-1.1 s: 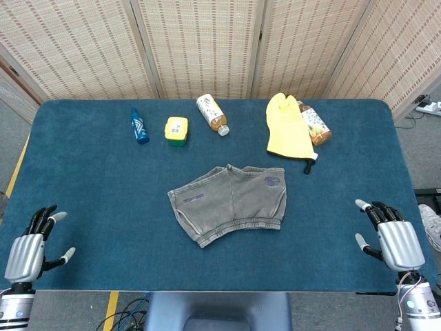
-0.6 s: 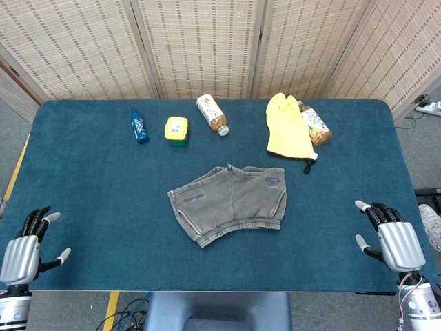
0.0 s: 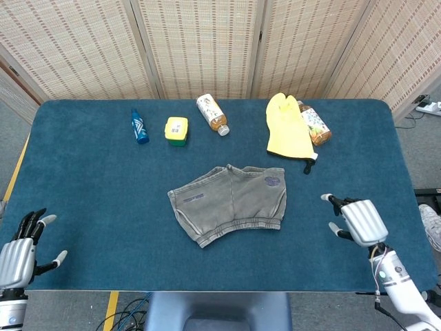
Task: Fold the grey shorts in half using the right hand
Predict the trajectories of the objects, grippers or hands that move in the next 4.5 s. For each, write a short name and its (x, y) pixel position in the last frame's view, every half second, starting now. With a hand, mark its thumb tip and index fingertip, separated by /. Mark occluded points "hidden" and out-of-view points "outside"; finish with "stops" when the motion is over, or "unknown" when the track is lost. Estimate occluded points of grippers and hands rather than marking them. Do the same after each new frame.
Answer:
grey shorts: (229, 202) (229, 202) (229, 202) (232, 202) (235, 202) (251, 205) (229, 205) (224, 209) stops
left robot hand: (65, 252)/(55, 217) (66, 252)/(56, 217) (67, 252)/(57, 218) (66, 253)/(56, 218) (64, 254)/(54, 219) (65, 253)/(56, 219) (58, 257)/(48, 221) (56, 257)/(45, 222) (55, 257)/(44, 222) (54, 255)/(42, 221)
right robot hand: (330, 224)/(322, 197) (300, 218)/(289, 199) (290, 214)/(279, 197) (288, 211)/(277, 196) (291, 208)/(281, 195) (302, 204)/(294, 194) (243, 209)/(235, 202) (224, 220)/(213, 212) (220, 219)/(191, 203) (238, 206)/(212, 188)

